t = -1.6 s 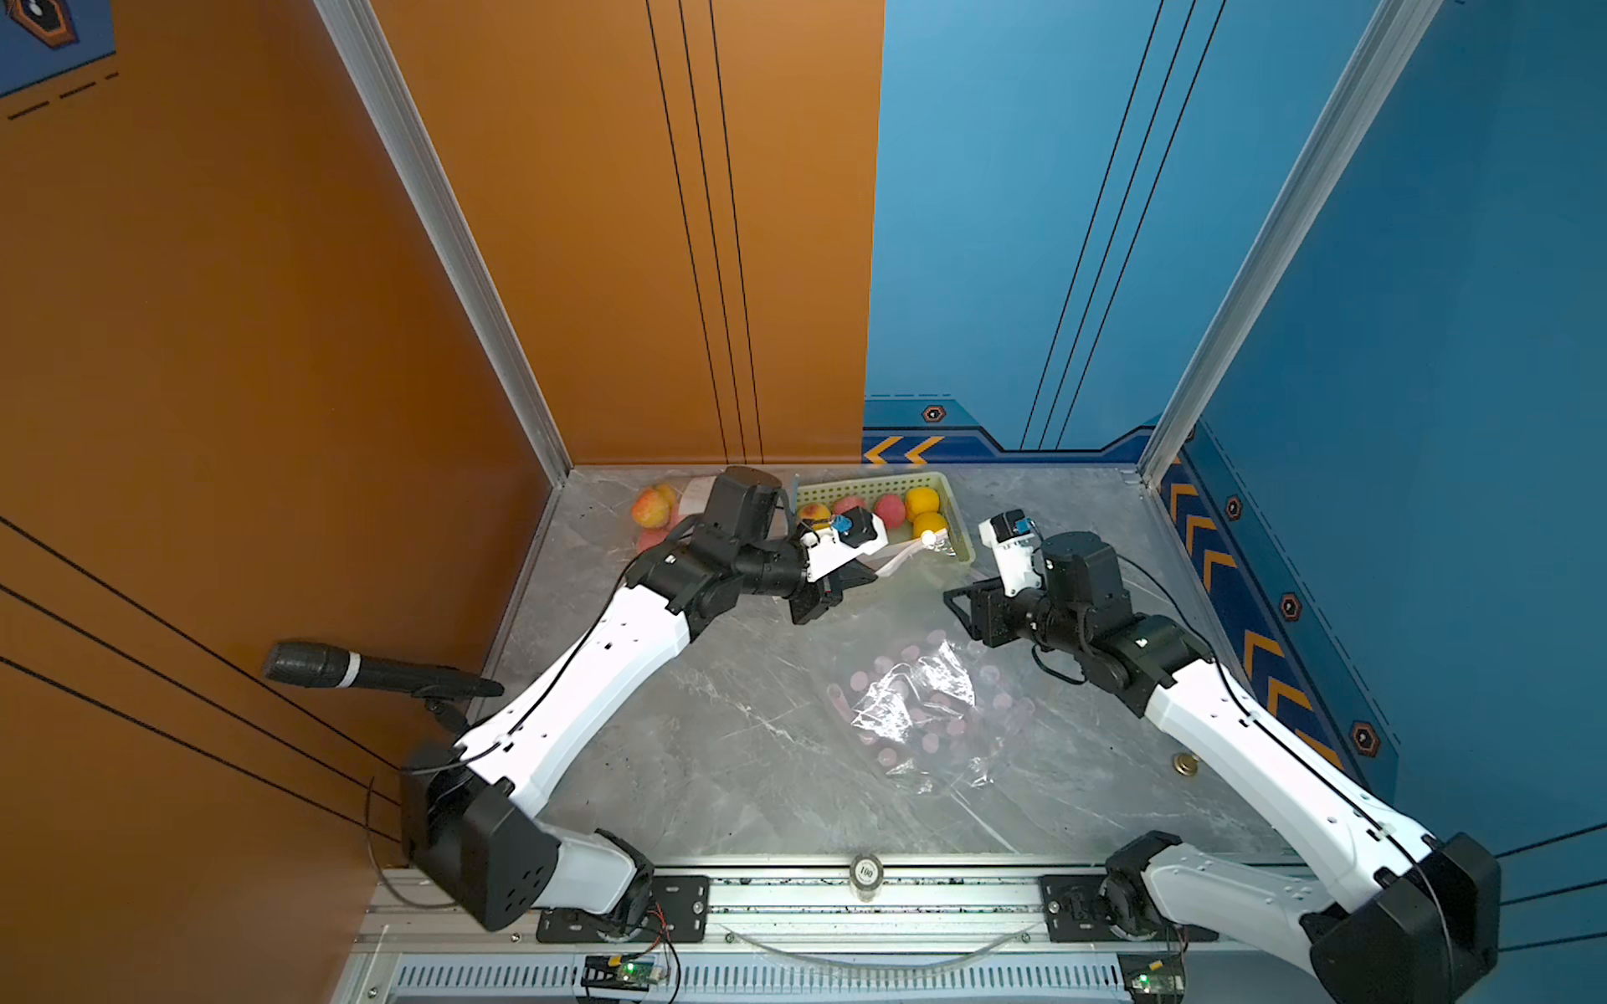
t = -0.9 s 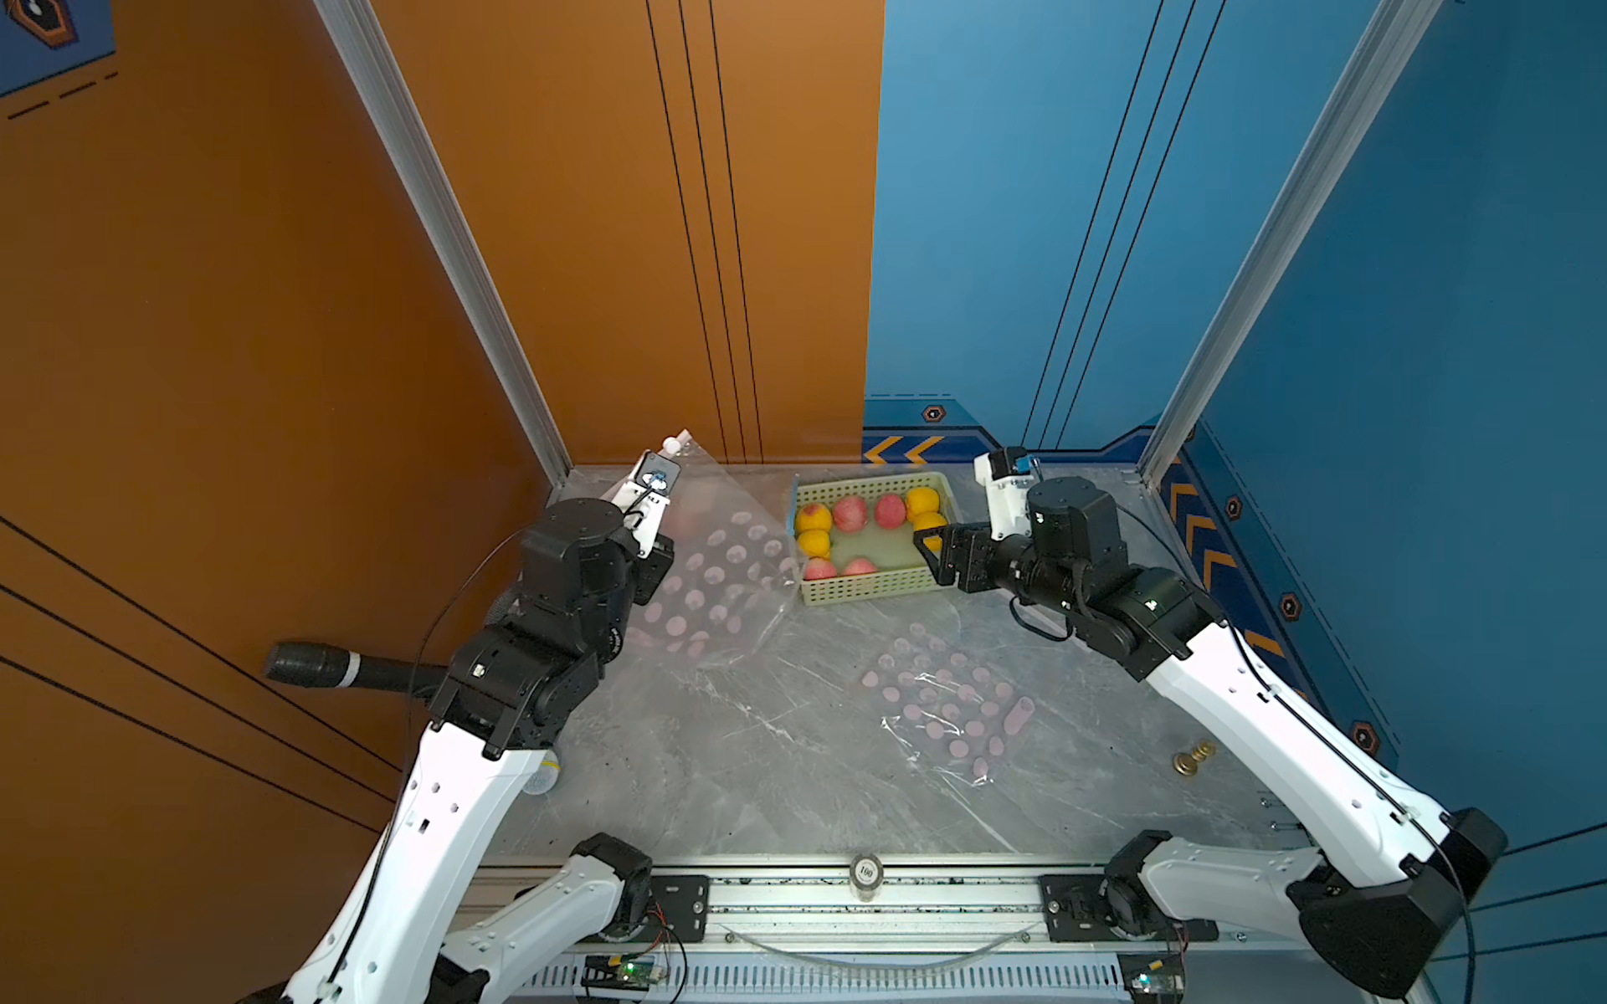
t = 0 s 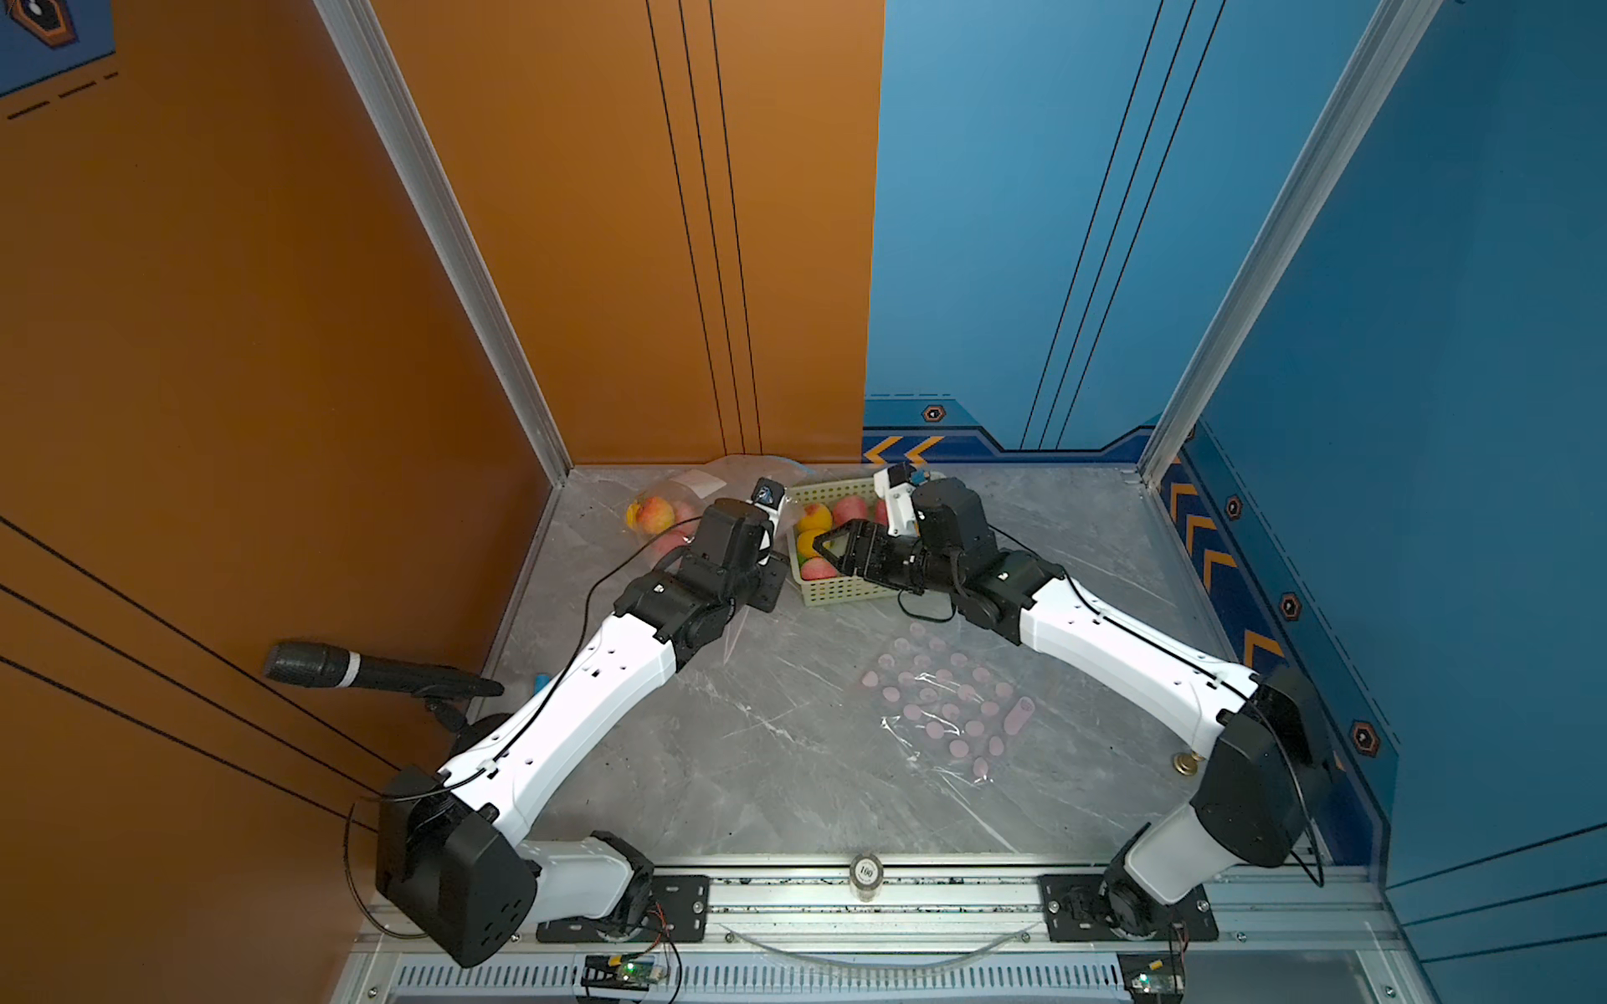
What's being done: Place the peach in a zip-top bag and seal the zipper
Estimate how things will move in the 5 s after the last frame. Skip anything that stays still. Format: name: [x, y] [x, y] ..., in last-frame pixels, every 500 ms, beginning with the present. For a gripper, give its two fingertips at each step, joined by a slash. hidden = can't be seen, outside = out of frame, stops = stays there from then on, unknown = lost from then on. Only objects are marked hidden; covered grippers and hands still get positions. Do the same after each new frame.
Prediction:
clear zip-top bag with pink dots: [713, 565] [731, 576] [748, 587] [738, 580] [741, 582] [741, 584] [733, 584] stops
robot's left gripper: [763, 554]/[764, 554] [788, 559]/[790, 559] [799, 574]/[800, 575] [754, 574]/[786, 592] [748, 605]/[779, 620] [758, 616]/[784, 628] [782, 605]/[783, 606] [765, 584]/[767, 584] stops
robot's right gripper: [816, 543]/[845, 554] [786, 544]/[809, 551] [790, 546]/[792, 546] [794, 542]/[795, 543] [796, 548]/[797, 549] [794, 551]/[794, 551] [788, 553]/[796, 555] [776, 571]/[803, 569] [795, 546]/[836, 543] [759, 580]/[803, 574] [776, 582]/[816, 575]

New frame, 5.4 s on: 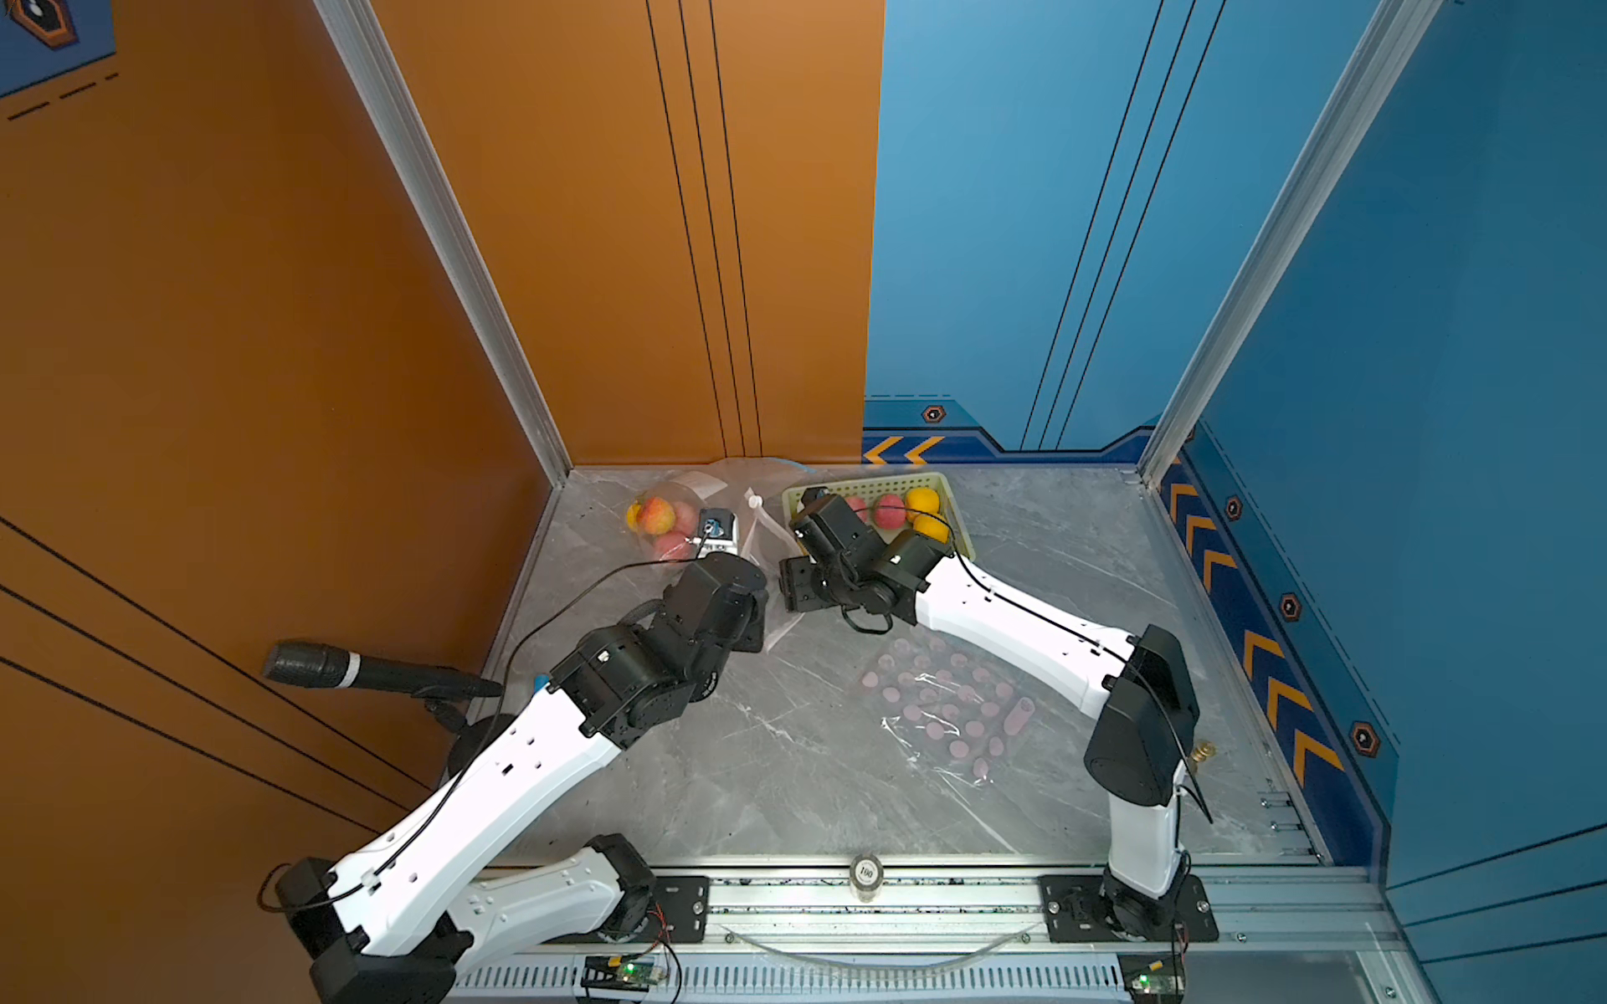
yellow peach: [929, 530] [929, 531] [929, 535] [929, 535] [929, 535] [925, 535] [924, 533] [888, 525] [828, 514] [778, 524] [776, 535]
robot's right gripper: [784, 583]/[826, 576] [756, 596]/[798, 590] [831, 498]/[865, 503] [896, 513]/[930, 513] [912, 518]/[946, 515] [910, 529]/[945, 524] [906, 537]/[938, 532] [892, 526]/[924, 522] [817, 521]/[849, 511] [755, 539]/[784, 524] [760, 557]/[792, 539]

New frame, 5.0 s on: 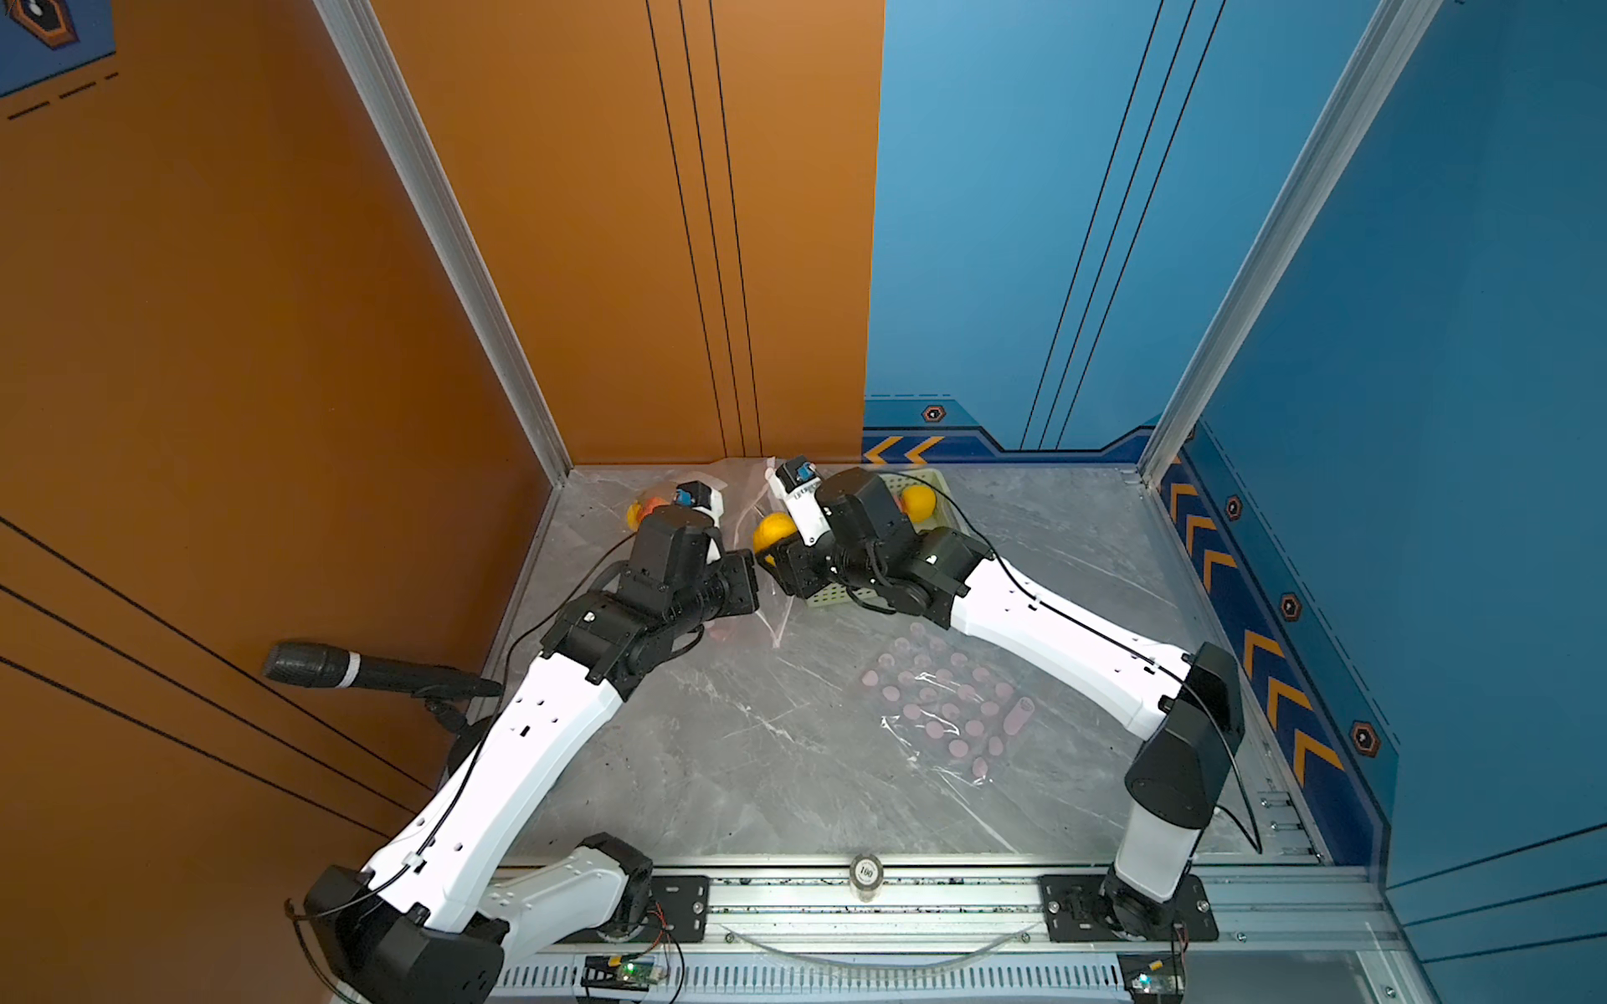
clear zip-top bag with pink dots: [721, 570] [728, 577] [723, 577] [726, 580] [727, 584] [728, 588] stops
yellow peach: [776, 535] [768, 565] [783, 560] [788, 517] [784, 533] [780, 548] [778, 565] [779, 578] stops
robot's left gripper: [750, 568]/[751, 568] [745, 573]/[746, 572] [755, 580]/[756, 580] [759, 583]/[760, 583] [760, 585]/[761, 585] [755, 579]/[756, 579] [752, 578]/[753, 578] [757, 589]/[758, 589] [763, 598]/[764, 598] [758, 601]/[760, 600] [763, 586]/[764, 586]
robot's right gripper: [760, 557]/[792, 539] [763, 586]/[793, 555] [772, 584]/[801, 550] [768, 540]/[793, 512] [744, 552]/[765, 527] [753, 564]/[777, 543] [764, 599]/[793, 570] [768, 601]/[797, 573] [759, 613]/[786, 596] [749, 600]/[780, 586] [768, 615]/[800, 599]

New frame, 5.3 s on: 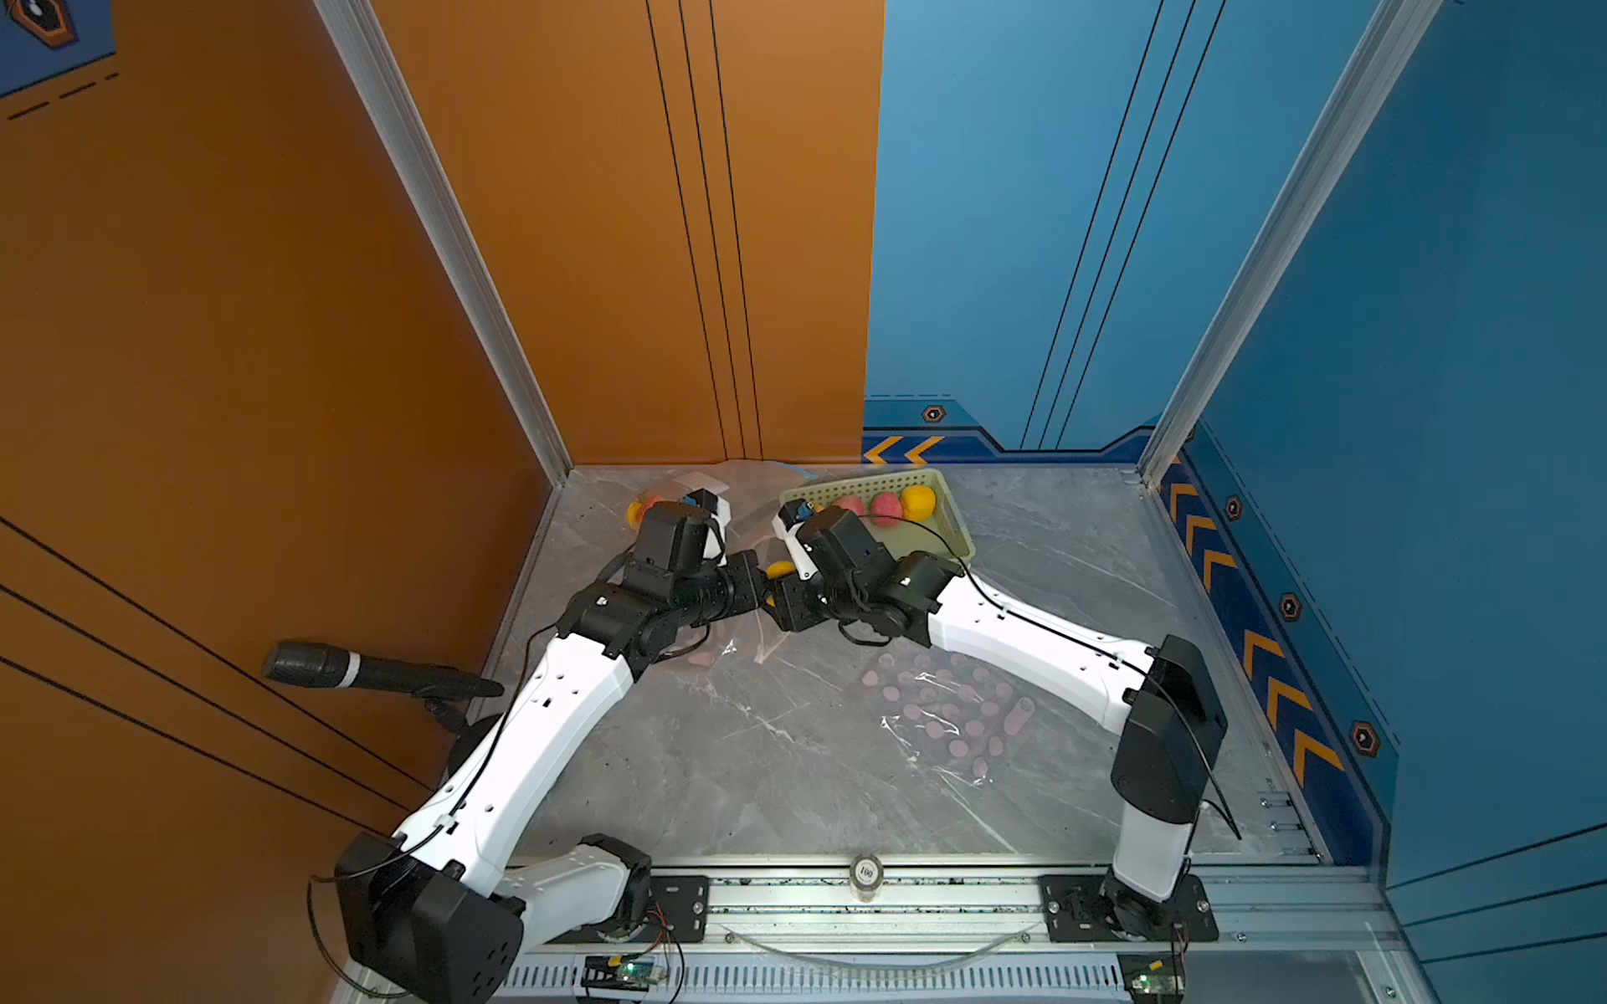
yellow peach: [781, 582] hidden hidden [788, 567] [791, 584] [771, 617] [730, 646] [708, 643] [706, 643] hidden hidden
robot's left gripper: [766, 579]/[767, 579] [777, 580]/[779, 579] [779, 571]/[780, 570] [788, 565]/[789, 565] [814, 552]/[815, 552] [811, 554]/[811, 553] [790, 563]/[791, 563] [788, 578]/[789, 578] [784, 577]/[785, 576] [760, 597]/[761, 597] [765, 588]/[767, 588]
robot's right gripper: [761, 601]/[793, 589] [749, 620]/[781, 607] [751, 608]/[797, 588] [776, 599]/[810, 583] [780, 603]/[806, 583] [769, 610]/[802, 586] [797, 571]/[835, 546] [812, 555]/[859, 545] [786, 600]/[832, 589] [847, 589]/[883, 580] [801, 599]/[846, 584]

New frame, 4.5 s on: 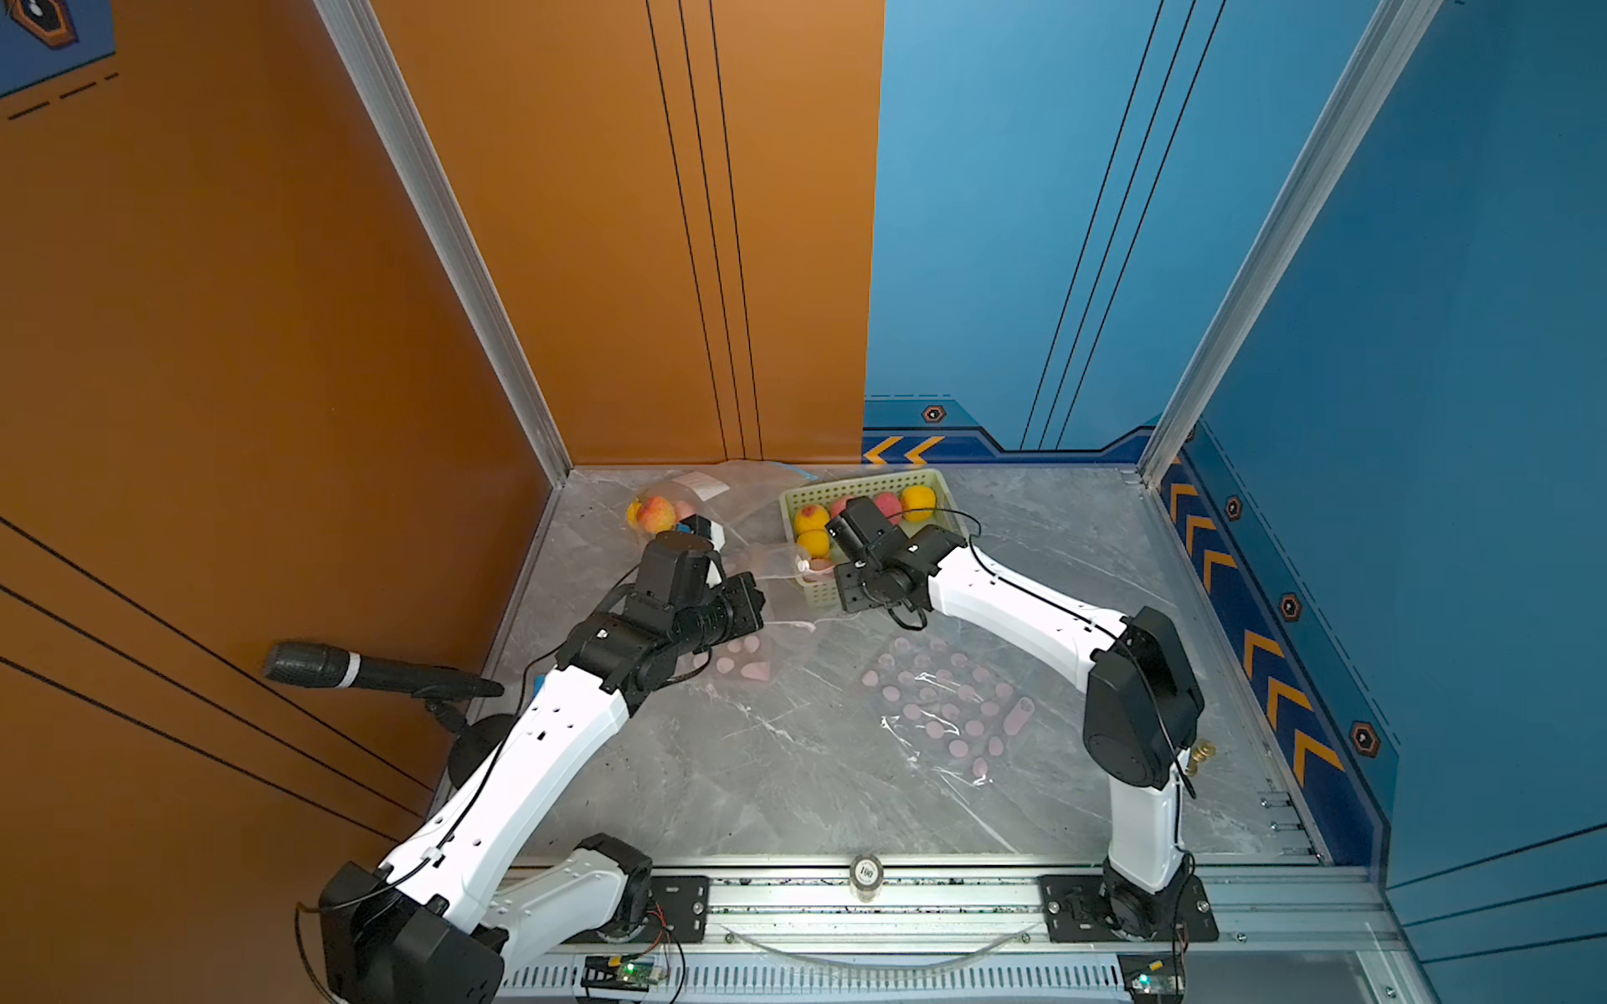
pink peach: hidden hidden hidden [859, 570] [860, 571] [862, 573] [867, 566] [850, 557] [809, 575] [775, 601] [746, 618]
robot's right gripper: [847, 589]/[883, 580] [801, 599]/[846, 584] [846, 524]/[886, 521] [869, 540]/[902, 538] [849, 554]/[887, 550] [848, 584]/[885, 579] [856, 575]/[883, 570] [841, 535]/[870, 530] [779, 565]/[808, 555] [770, 565]/[813, 552] [815, 519]/[856, 514]

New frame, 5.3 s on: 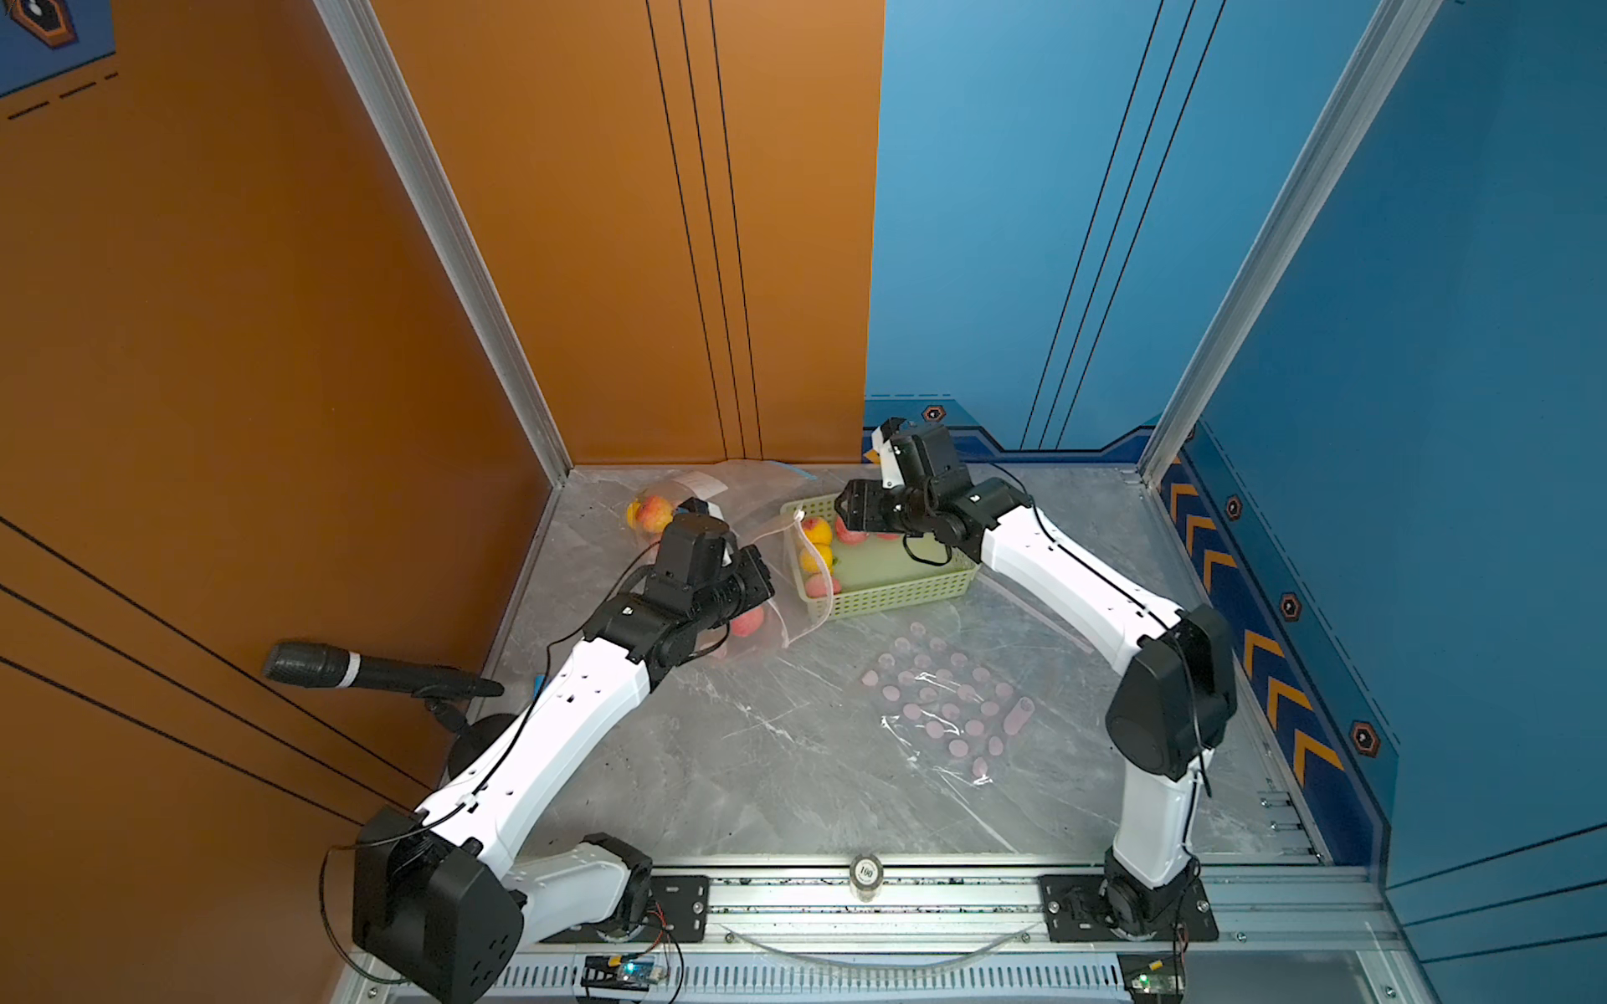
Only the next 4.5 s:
pink peach: [819, 587] [819, 587] [824, 585] hidden [833, 575] [815, 550] [788, 573] [759, 609] [736, 638] [736, 638]
robot's right gripper: [837, 505]/[875, 507] [820, 564]/[857, 561] [813, 584]/[850, 578] [817, 590]/[847, 585] [827, 569]/[857, 564] [810, 527]/[843, 519] [778, 570]/[810, 557] [763, 582]/[802, 567] [787, 543]/[830, 530] [834, 519]/[876, 518]

